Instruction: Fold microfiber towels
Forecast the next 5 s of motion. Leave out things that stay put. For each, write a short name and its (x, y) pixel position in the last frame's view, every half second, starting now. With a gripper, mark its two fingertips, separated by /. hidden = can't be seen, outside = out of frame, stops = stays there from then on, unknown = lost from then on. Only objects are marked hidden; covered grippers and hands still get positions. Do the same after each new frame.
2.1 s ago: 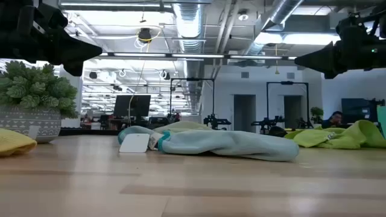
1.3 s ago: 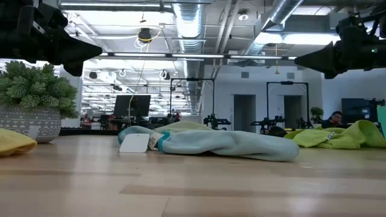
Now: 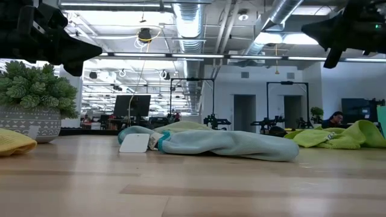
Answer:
light blue towel with teal trim: (211, 143) (211, 143) (211, 143) (211, 143) (211, 143) (211, 143) (211, 143) (211, 142) (217, 143) (224, 134) (225, 110)
robot's right gripper: (301, 27)/(301, 29) (278, 56)/(279, 60) (262, 67)/(259, 78) (196, 81)/(192, 91) (167, 118)/(165, 125) (161, 130)/(160, 134) (165, 123)/(161, 129) (167, 125)/(162, 136) (169, 134)/(162, 142) (162, 109)/(161, 109) outside

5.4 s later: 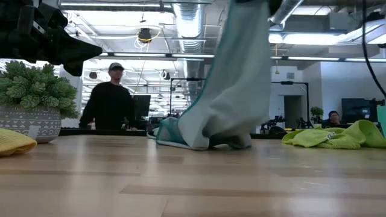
light blue towel with teal trim: (227, 90) (266, 85) (293, 90) (313, 96) (313, 101) (314, 107) (315, 109) (316, 109) (312, 108) (280, 94) (225, 42)
robot's left gripper: (101, 53)/(101, 53) (101, 53)/(101, 53) (103, 20)/(103, 20) (171, 25)/(171, 25) (263, 105)/(257, 106) (219, 130)/(206, 132) (147, 113)/(137, 113) (133, 147)/(124, 154) (134, 156)/(133, 157) (147, 38)/(147, 38) outside
robot's right gripper: outside/(238, 1) outside outside outside outside outside outside outside outside outside outside

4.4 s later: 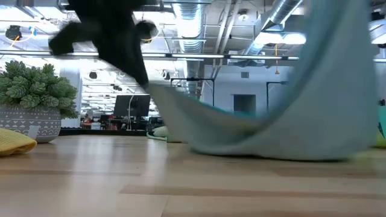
light blue towel with teal trim: (294, 106) (222, 43) (238, 37) (180, 74) (191, 95) (195, 103) (193, 106) (208, 127) (211, 123) (222, 97) (232, 86)
robot's left gripper: (146, 79)/(146, 79) outside outside outside (114, 2)/(114, 2) (39, 37)/(39, 37) (7, 60)/(7, 60) (94, 66)/(94, 66) (113, 60)/(113, 60) outside (131, 6)/(131, 6)
robot's right gripper: outside outside outside (257, 17)/(257, 17) (263, 4)/(263, 4) (369, 29)/(366, 31) outside (311, 95)/(311, 95) (298, 95)/(298, 95) outside outside

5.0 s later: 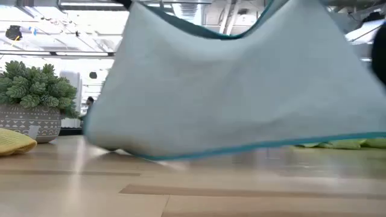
light blue towel with teal trim: (232, 86) (252, 83) (226, 89) (200, 106) (173, 123) (163, 130) (163, 130) (163, 130) (164, 134) (165, 137) (163, 137)
robot's left gripper: (131, 6)/(131, 6) (167, 48)/(167, 48) (149, 76)/(150, 79) (140, 65)/(136, 70) (134, 85)/(113, 90) (59, 50)/outside (52, 97)/outside outside (61, 119)/(35, 137) (46, 126)/(5, 152) (28, 120)/(3, 136)
robot's right gripper: outside outside outside (121, 35)/(121, 43) (179, 33)/(168, 57) outside/(318, 107) outside outside outside outside outside

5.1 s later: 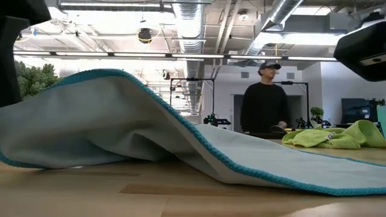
light blue towel with teal trim: (162, 137) (160, 135) (160, 135) (160, 134) (147, 134) (164, 114) (188, 88) (212, 63) (217, 59) (222, 54) (223, 65)
robot's left gripper: (19, 120)/outside (19, 105)/outside (15, 136)/outside (32, 139)/(14, 149) (9, 63)/(8, 63) (1, 59)/outside (6, 57)/(5, 57) outside outside outside outside

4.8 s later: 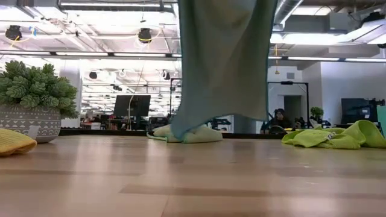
light blue towel with teal trim: (224, 51) (222, 86) (202, 81) (196, 59) (211, 60) (214, 56) (199, 81) (196, 108) (195, 121) (194, 132) (192, 141)
robot's left gripper: outside outside outside outside outside outside outside (93, 10)/(93, 10) (120, 73)/(120, 73) (125, 77)/(125, 77) (126, 94)/(126, 94)
robot's right gripper: outside outside outside outside outside outside outside (366, 21)/(364, 22) (352, 95)/(351, 95) (334, 107)/(334, 107) (332, 123)/(331, 123)

